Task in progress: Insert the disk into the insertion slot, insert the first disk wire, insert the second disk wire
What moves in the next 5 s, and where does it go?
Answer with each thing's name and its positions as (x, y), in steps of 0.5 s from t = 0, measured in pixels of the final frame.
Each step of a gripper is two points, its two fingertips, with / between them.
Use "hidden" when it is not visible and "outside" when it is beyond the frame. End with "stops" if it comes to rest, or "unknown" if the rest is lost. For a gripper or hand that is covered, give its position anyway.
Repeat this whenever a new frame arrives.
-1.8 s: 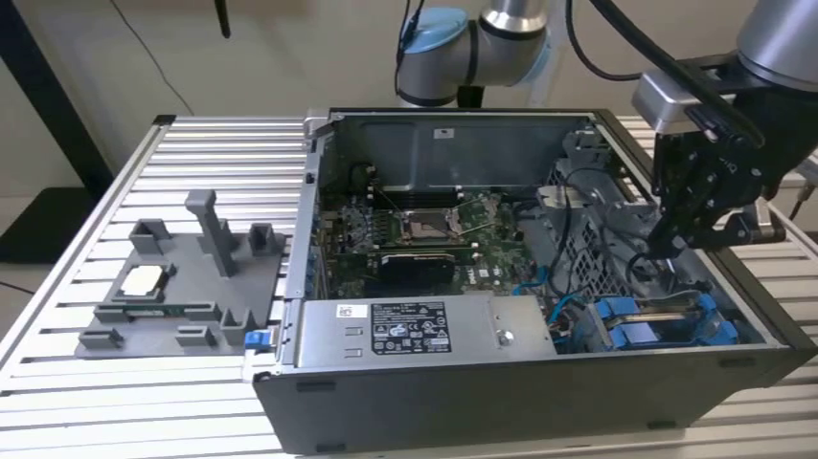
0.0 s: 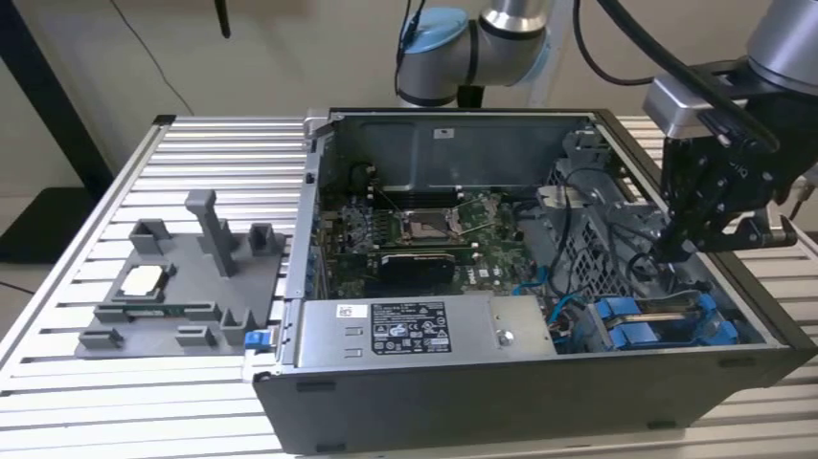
gripper: (668, 250)/(673, 258) (670, 252)/(676, 260) (672, 254)/(678, 262) (674, 256)/(679, 263) (674, 260)/(680, 267) (682, 273)/(687, 281) (679, 277)/(685, 286) (679, 281)/(685, 289) (683, 284)/(689, 292) stops

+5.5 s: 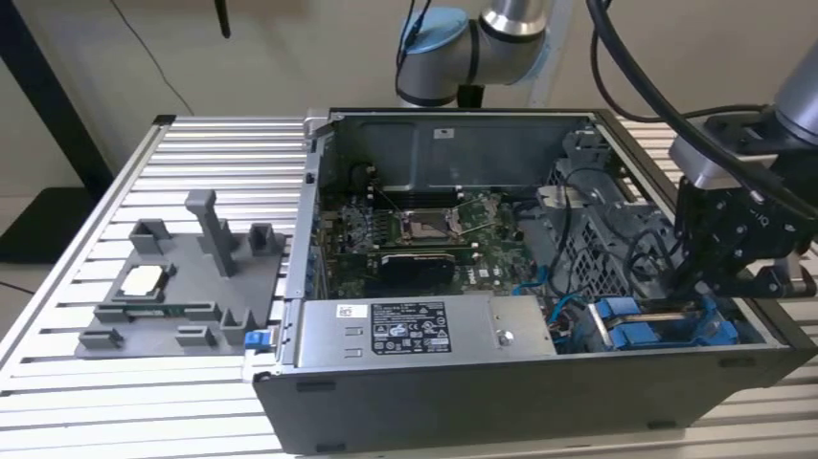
gripper: (680, 288)/(686, 296) (679, 289)/(685, 298) (680, 290)/(686, 299) (679, 294)/(684, 302) (677, 288)/(687, 303) (684, 279)/(694, 295) (689, 273)/(700, 288) (694, 266)/(705, 282) (698, 261)/(709, 276) (702, 255)/(714, 271) (707, 249)/(719, 265)

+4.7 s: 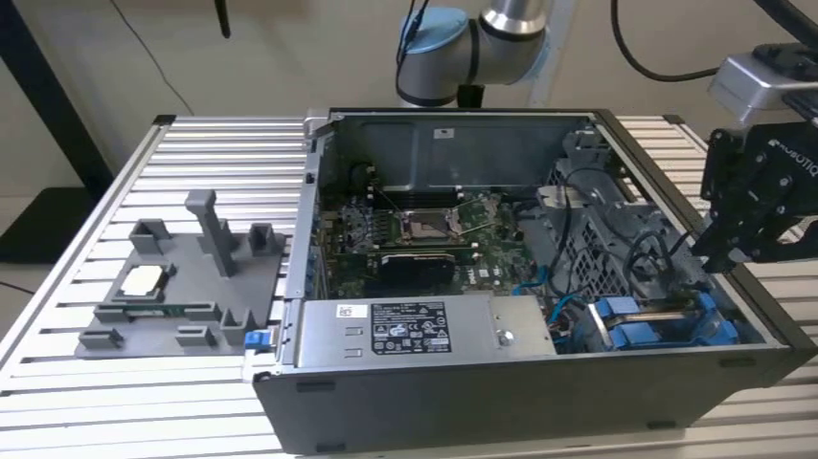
gripper: (704, 253)/(716, 268) (709, 247)/(721, 262) (710, 245)/(722, 261) (710, 243)/(722, 259) (709, 239)/(721, 254) (710, 235)/(722, 250) (706, 228)/(718, 242) (709, 226)/(721, 240) (710, 229)/(722, 243) (711, 237)/(716, 243) (712, 236)/(716, 242)

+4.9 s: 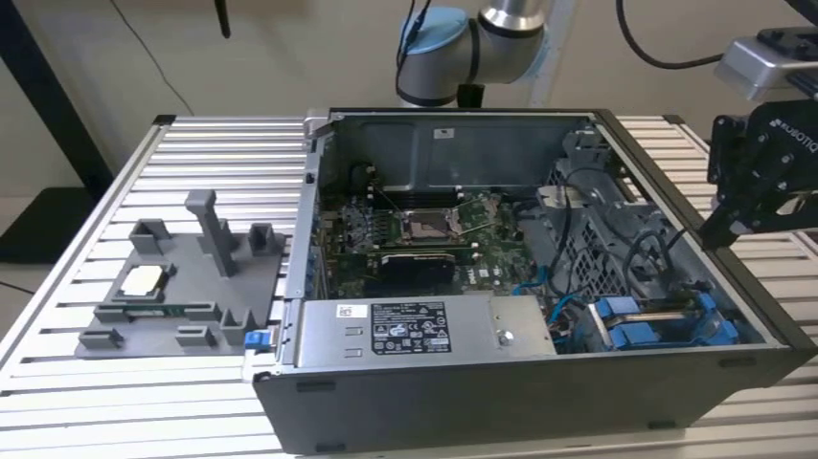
gripper: (712, 237)/(716, 242) (709, 232)/(714, 238) (696, 229)/(700, 234) (674, 229)/(678, 235) (665, 232)/(669, 237) (667, 236)/(671, 241) (667, 236)/(672, 242) (667, 238)/(670, 244) (665, 243)/(669, 248) (664, 250)/(668, 255) (664, 259)/(668, 265)

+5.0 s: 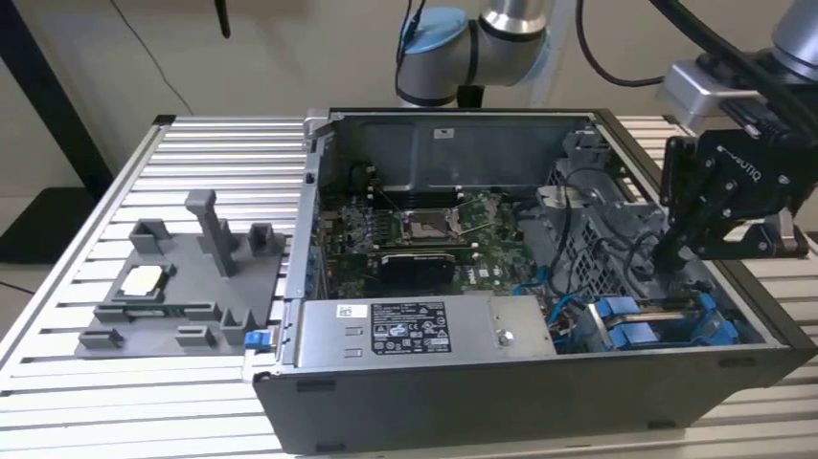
gripper: (664, 259)/(668, 265) (665, 268)/(669, 274) (665, 274)/(669, 280) (665, 275)/(669, 281) (664, 275)/(668, 281) stops

